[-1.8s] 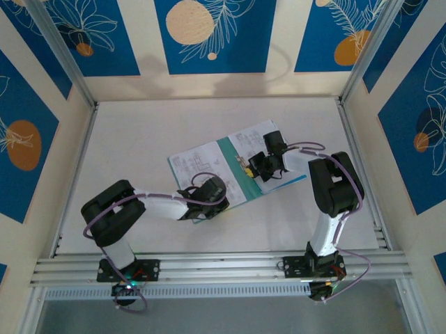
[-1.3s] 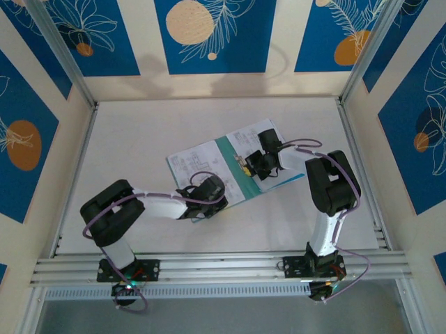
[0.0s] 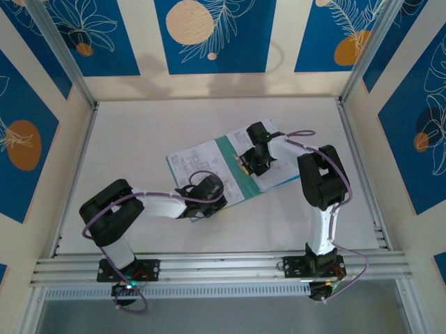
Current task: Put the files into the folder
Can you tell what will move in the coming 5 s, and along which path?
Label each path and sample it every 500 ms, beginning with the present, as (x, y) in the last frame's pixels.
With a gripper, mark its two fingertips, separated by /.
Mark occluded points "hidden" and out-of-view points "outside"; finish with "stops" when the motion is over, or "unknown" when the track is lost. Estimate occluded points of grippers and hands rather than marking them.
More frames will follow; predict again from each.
green folder: (233, 167) (233, 167) (233, 167) (233, 167) (233, 167) (233, 167) (233, 167) (231, 166) (229, 169) (226, 172) (226, 172)
stack of printed papers: (265, 154) (265, 154) (265, 154) (265, 154) (265, 154) (265, 155) (267, 157) (265, 157) (262, 162) (259, 167) (259, 167)
robot's left gripper: (223, 202)/(223, 202) (223, 202)/(223, 202) (223, 202)/(223, 202) (223, 202)/(223, 202) (223, 202)/(224, 201) (219, 195)/(220, 194) (214, 196)/(215, 196) (214, 197)/(215, 196) (206, 198)/(207, 197) (195, 199)/(199, 198) (171, 194)/(181, 190)
robot's right gripper: (247, 174)/(247, 174) (247, 174)/(247, 174) (246, 173)/(247, 175) (246, 174)/(247, 174) (246, 174)/(247, 174) (246, 174)/(247, 175) (245, 175)/(245, 175) (240, 170)/(244, 174) (234, 174)/(238, 176) (230, 190)/(230, 191) (229, 193)/(230, 194)

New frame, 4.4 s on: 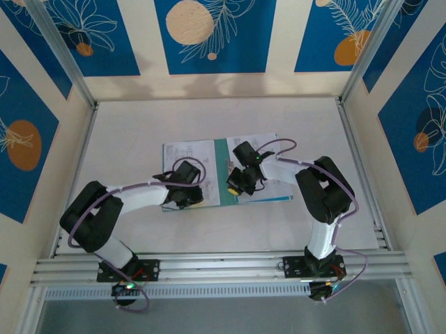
stack of printed papers: (259, 167) (259, 167) (259, 168) (259, 168) (258, 168) (258, 169) (258, 169) (259, 171) (259, 173) (257, 175) (246, 178)
robot's left gripper: (197, 199)/(199, 198) (180, 194)/(189, 191) (157, 197)/(169, 190) (161, 198)/(174, 192) (156, 205)/(171, 200) (159, 208)/(172, 203) (161, 206)/(171, 201) (166, 196)/(172, 193) (171, 189)/(171, 189) (169, 186)/(169, 186) (159, 184)/(159, 184)
robot's right gripper: (231, 190)/(232, 191) (229, 193)/(230, 193) (228, 193)/(229, 194) (228, 193)/(229, 194) (228, 193)/(228, 194) (227, 193)/(228, 194) (227, 193)/(227, 194) (226, 193)/(226, 194) (225, 193)/(226, 193) (221, 188)/(224, 191) (244, 176)/(247, 179)

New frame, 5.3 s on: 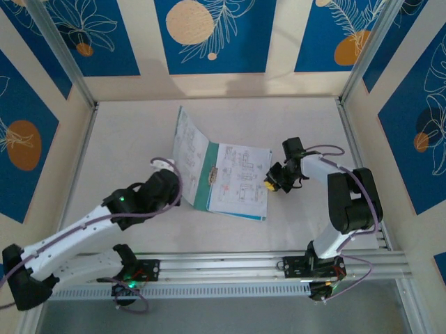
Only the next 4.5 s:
green folder: (220, 170) (233, 174) (235, 178) stops
robot's left gripper: (175, 183)/(175, 183) (214, 192)/(215, 193) (251, 211)/(265, 220) (211, 178)/(233, 179) (141, 164)/(169, 161) (127, 171)/(155, 167) (123, 173)/(150, 168) (126, 163)/(152, 163) (127, 159)/(151, 159) (126, 157)/(151, 156)
robot's right gripper: (266, 185)/(267, 186) (267, 185)/(268, 186) (280, 163)/(295, 177) (292, 151)/(313, 164) (293, 156)/(314, 161) (286, 155)/(306, 156) (279, 164)/(299, 161) (279, 154)/(301, 152) stops

